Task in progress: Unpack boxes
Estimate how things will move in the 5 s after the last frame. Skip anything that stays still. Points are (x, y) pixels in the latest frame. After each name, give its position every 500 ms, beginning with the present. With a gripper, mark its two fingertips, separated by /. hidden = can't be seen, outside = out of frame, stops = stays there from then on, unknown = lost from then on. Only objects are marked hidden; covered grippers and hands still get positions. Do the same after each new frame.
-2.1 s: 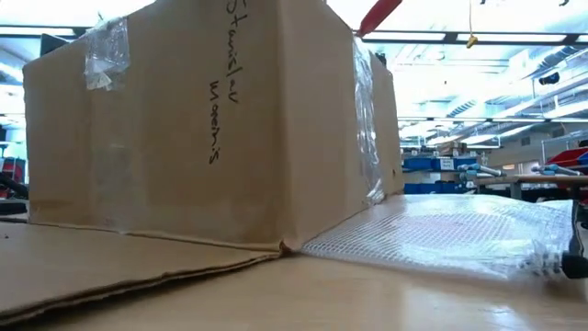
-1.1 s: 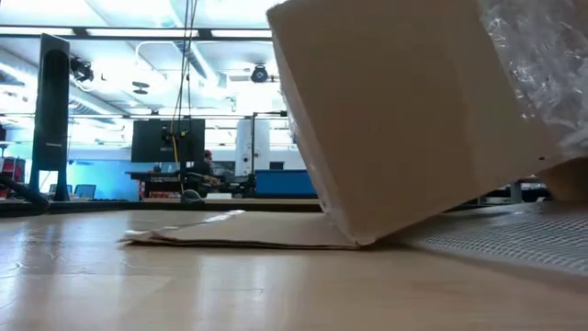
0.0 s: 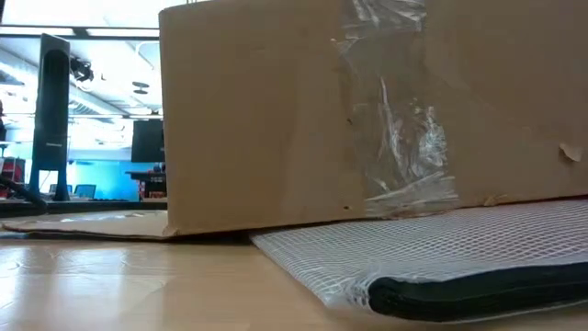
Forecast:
mesh zipper pouch: (446, 253) (446, 253) (446, 253) (446, 253) (446, 253) (446, 253) (446, 253) (446, 253) (446, 253) (449, 252) (468, 249)

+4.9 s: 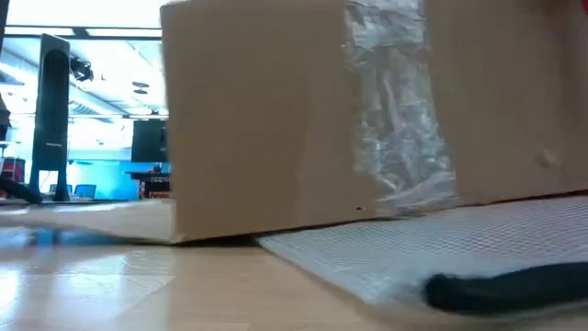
brown cardboard box: (381, 112) (347, 118) (312, 124) (288, 129) (303, 128) (317, 127) (326, 127) (326, 129) (322, 130) (306, 132) (297, 123)
mesh zipper pouch: (464, 250) (482, 244) (500, 237) (516, 232) (526, 232) (536, 233) (539, 233) (533, 232) (533, 232) hidden (450, 235)
left gripper: outside outside outside outside outside outside (229, 60)/(249, 51) (216, 83)/(239, 74) (193, 64)/(211, 51) outside outside

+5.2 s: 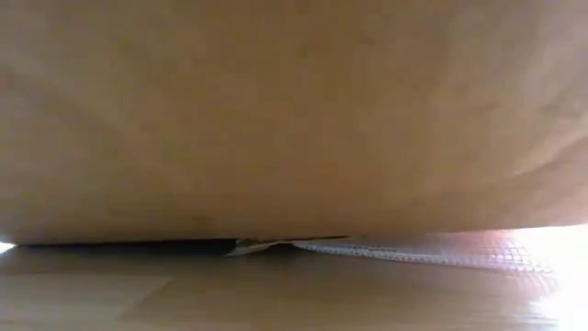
brown cardboard box: (294, 120) (294, 121) (292, 117) (289, 114) (294, 115) (303, 116) (313, 117) (321, 118) (322, 119) (341, 122) (349, 127)
mesh zipper pouch: (450, 235) (455, 237) (447, 235) (441, 234) (447, 234) (459, 234) (474, 234) (487, 234) (485, 234) hidden hidden
left gripper: outside outside outside outside outside outside outside outside outside (158, 59)/(181, 50) (170, 48)/(193, 39)

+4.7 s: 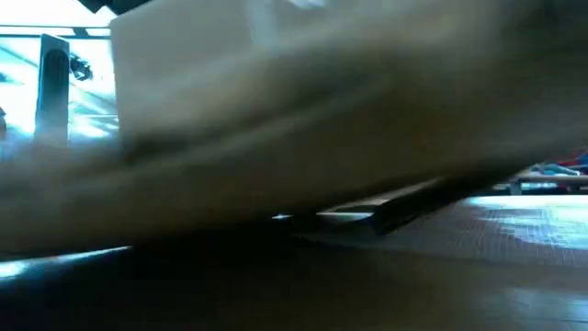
brown cardboard box: (345, 115) (354, 138) (355, 136) (357, 134) (359, 133) (359, 133) (349, 130) (361, 112) (365, 101) (345, 105) (333, 121)
mesh zipper pouch: (482, 228) hidden hidden hidden hidden hidden hidden hidden hidden hidden (519, 239)
left gripper: (165, 55)/(188, 46) (175, 41)/(198, 32) (177, 50)/(200, 41) (180, 56)/(203, 46) (182, 58)/(205, 49) (183, 60)/(206, 51) (176, 60)/(199, 51) (183, 64)/(206, 54) (188, 69)/(211, 57) outside outside

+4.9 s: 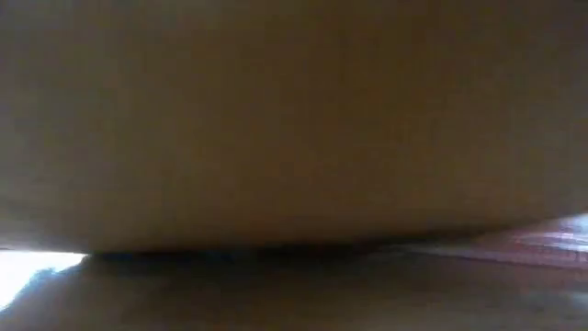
brown cardboard box: (331, 120) (340, 128) (349, 136) (349, 136) (349, 136) (349, 136) (349, 136) (349, 136) (353, 136) (361, 136) (368, 136)
red box cutter: hidden hidden hidden hidden hidden (103, 159) (98, 181) (92, 203) (95, 212) (104, 212) (113, 212)
left gripper: outside outside outside outside outside (112, 164)/(128, 155) (121, 182)/(138, 175) (130, 200)/(148, 194) (139, 207)/(157, 202) (149, 207)/(167, 202) (159, 207)/(177, 202)

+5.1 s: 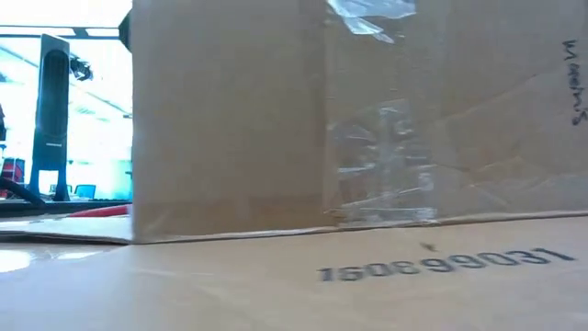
brown cardboard box: (369, 136) (380, 137) (391, 137) (400, 138) (400, 136) (400, 135) (400, 133) (400, 134) (368, 134) (339, 131) (335, 133)
mesh zipper pouch: hidden hidden hidden hidden hidden hidden hidden hidden (524, 222) (517, 223) (510, 225)
red box cutter: (115, 211) (125, 208) (135, 204) (142, 202) (138, 205) (134, 209) (131, 211) (131, 211) (85, 211) (52, 211) (55, 209)
left gripper: (161, 207)/(179, 202) (189, 195)/(209, 191) (217, 184)/(238, 179) (239, 175)/(262, 170) outside outside outside outside outside outside outside

